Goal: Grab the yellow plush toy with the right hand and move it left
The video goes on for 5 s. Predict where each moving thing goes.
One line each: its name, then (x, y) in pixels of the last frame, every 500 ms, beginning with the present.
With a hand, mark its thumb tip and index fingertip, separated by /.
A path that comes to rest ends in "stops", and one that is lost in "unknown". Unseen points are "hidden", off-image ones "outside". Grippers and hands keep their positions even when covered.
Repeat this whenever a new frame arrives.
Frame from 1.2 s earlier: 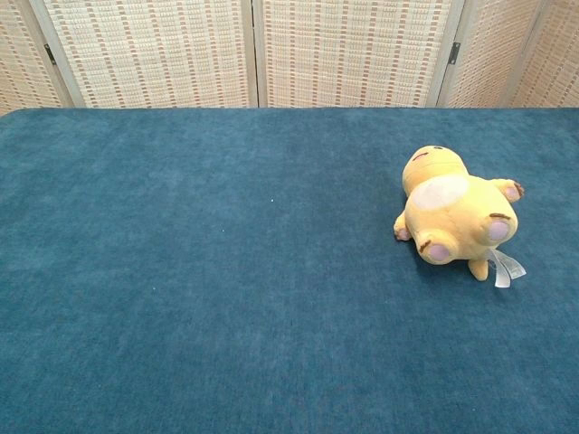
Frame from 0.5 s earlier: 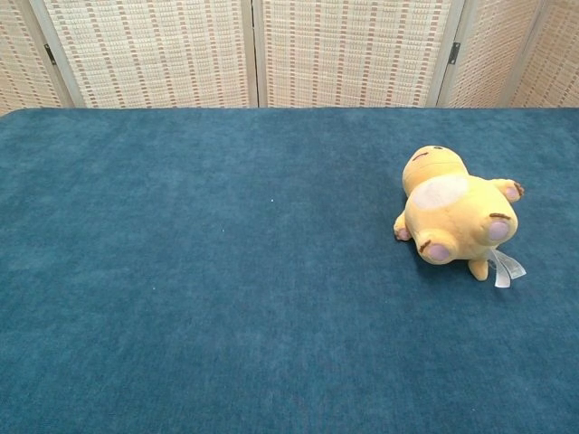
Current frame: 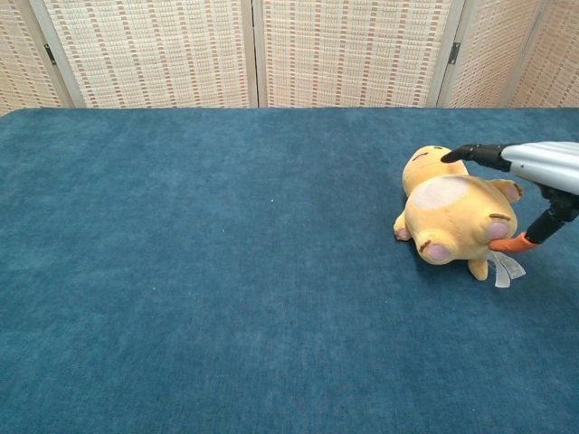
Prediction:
yellow plush toy: (455, 209) (436, 211) (303, 214) (212, 264) (215, 269) (224, 266) (225, 266) (225, 266) (223, 268) (152, 249) (14, 234)
right robot hand: (489, 245)/(442, 160) (450, 233)/(415, 179) (314, 239)/(277, 179) (228, 301)/(179, 228) (282, 297)/(213, 184) outside outside outside outside outside outside
left robot hand: outside outside outside outside outside (0, 294)/(25, 171) (86, 300)/(123, 178) (246, 313)/(307, 191) (247, 308)/(282, 242) (180, 267)/(194, 227) (11, 273)/(50, 238)

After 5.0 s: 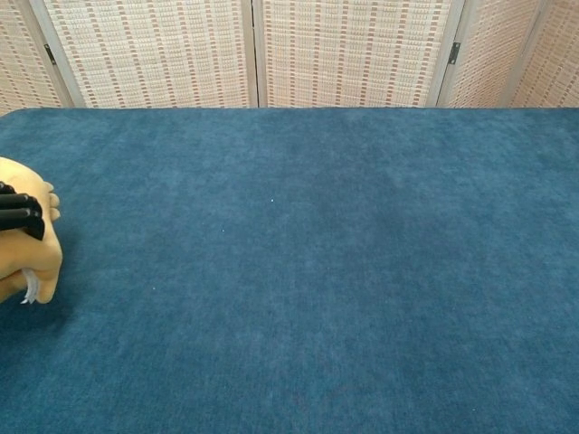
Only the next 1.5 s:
yellow plush toy: (5, 233) (20, 256) (46, 248) (48, 248)
left robot hand: (0, 274)/(41, 239) (25, 296)/(91, 225) (60, 302)/(102, 202) outside

